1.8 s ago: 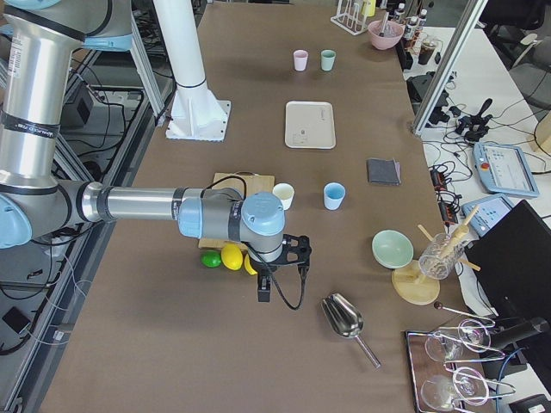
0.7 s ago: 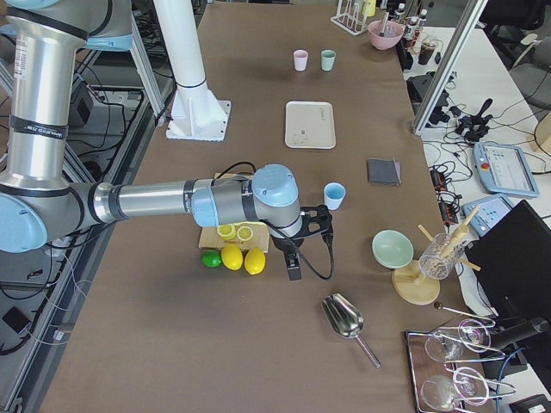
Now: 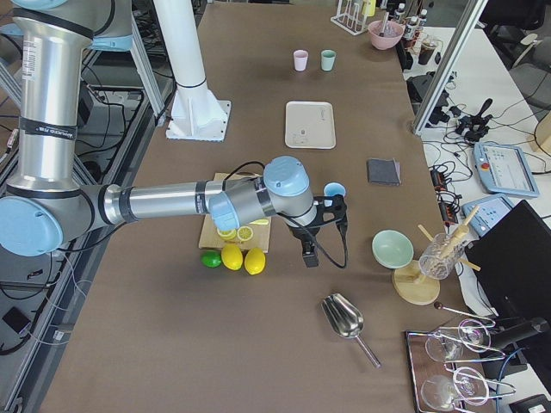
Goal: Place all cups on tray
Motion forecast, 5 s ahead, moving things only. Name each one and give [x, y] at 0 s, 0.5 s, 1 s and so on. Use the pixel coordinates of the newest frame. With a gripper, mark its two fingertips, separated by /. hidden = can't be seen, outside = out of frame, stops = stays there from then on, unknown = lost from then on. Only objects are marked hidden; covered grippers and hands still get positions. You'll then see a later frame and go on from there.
blue cup: [334, 196] [334, 196] [334, 196] [334, 196] [334, 197] [334, 197] [334, 197] [334, 193] [336, 173] [338, 153] [337, 136]
green cup: [328, 60] [328, 60] [328, 60] [328, 60] [329, 60] [331, 59] [327, 69] [320, 82] hidden hidden hidden
robot's left gripper: outside [335, 22]/[331, 27] [335, 40]/[333, 47] [332, 49]/[330, 56] [329, 56]/[328, 58] [333, 51]/[332, 51] [326, 68]/[326, 69] [319, 80]/[319, 80] [314, 88]/[314, 89] [319, 91]/[319, 91] [326, 94]/[326, 96]
robot's right gripper: [312, 232]/[315, 262] [327, 198]/[327, 223] [327, 190]/[327, 213] [325, 193]/[326, 215] [324, 196]/[325, 218] [332, 196]/[333, 213] [335, 188]/[334, 206] [335, 196]/[334, 209] [335, 189]/[335, 190] [341, 161]/[341, 161] [336, 137]/[335, 137]

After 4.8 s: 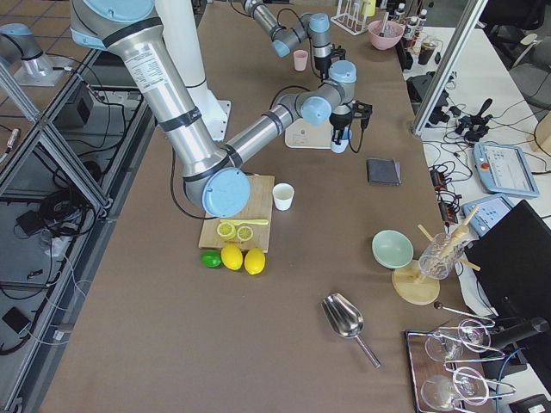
blue cup: [340, 140] [330, 129] [321, 122] [316, 125] stops
robot's left gripper: [325, 93]/[325, 94] [327, 92]/[327, 98] [333, 68]/[331, 76] [324, 44]/[320, 52] [312, 33]/[307, 42] [311, 39]/[307, 48] [304, 47]/[300, 55] [299, 56]/[297, 59] [304, 54]/[303, 55] [309, 54]/[309, 55] [305, 66]/[305, 67]
robot's right gripper: [339, 144]/[338, 144] [330, 128]/[330, 129] [318, 124]/[318, 124] [313, 127]/[312, 127] [318, 120]/[313, 130] [325, 109]/[319, 125] [316, 120]/[311, 136] [302, 143]/[298, 159] [296, 168]/[293, 186] [292, 192]/[291, 210] [288, 194]/[286, 212]

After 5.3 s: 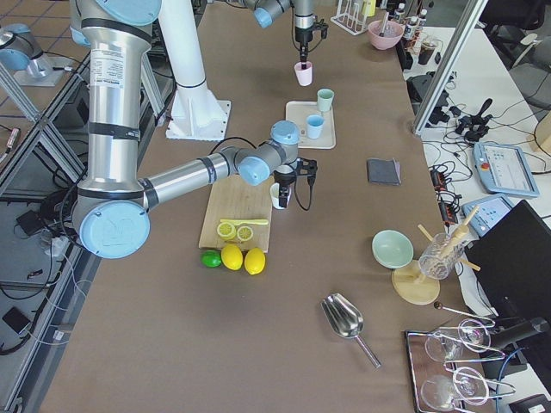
white cup: [280, 196] [283, 189] [286, 181] [289, 174] [296, 149] [301, 127] [298, 124] [298, 125] [300, 131] stops
pink cup: [304, 74] [301, 78] [298, 82] [295, 86] hidden hidden hidden [307, 102] hidden hidden [307, 102]
robot's left gripper: [303, 70]/[303, 70] [303, 71]/[303, 72] [302, 72]/[302, 72] [295, 81]/[295, 81] [296, 94]/[296, 94] [302, 96]/[302, 96] [309, 87]/[309, 93] [312, 79]/[311, 88] [312, 79]/[312, 87] [313, 78]/[312, 86] [314, 53]/[311, 62]
robot's right gripper: [286, 187]/[284, 206] [283, 187]/[281, 205] [280, 195]/[278, 207] [285, 180]/[285, 181] [299, 146]/[299, 147] [297, 127]/[297, 128] [291, 125]/[291, 126] [297, 129]/[296, 129] [298, 134]/[298, 134] [307, 125]/[304, 134] [325, 143]/[323, 161]

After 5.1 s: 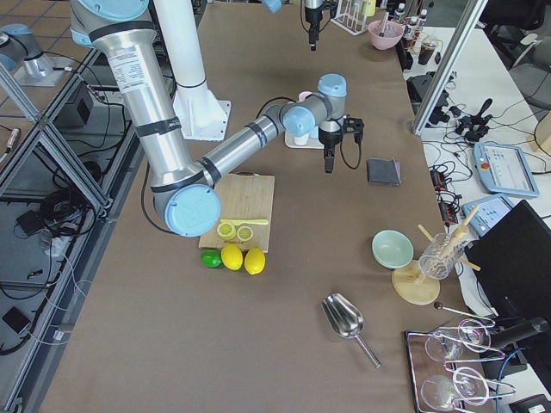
robot's left gripper: [316, 44]/[312, 53] [321, 10]/[317, 20] outside outside outside outside stops
robot's right gripper: [328, 152]/[327, 171] [319, 204]/[323, 227] [286, 257]/[288, 286] [283, 265]/[283, 295] [284, 264]/[284, 294] [284, 263]/[284, 293] stops

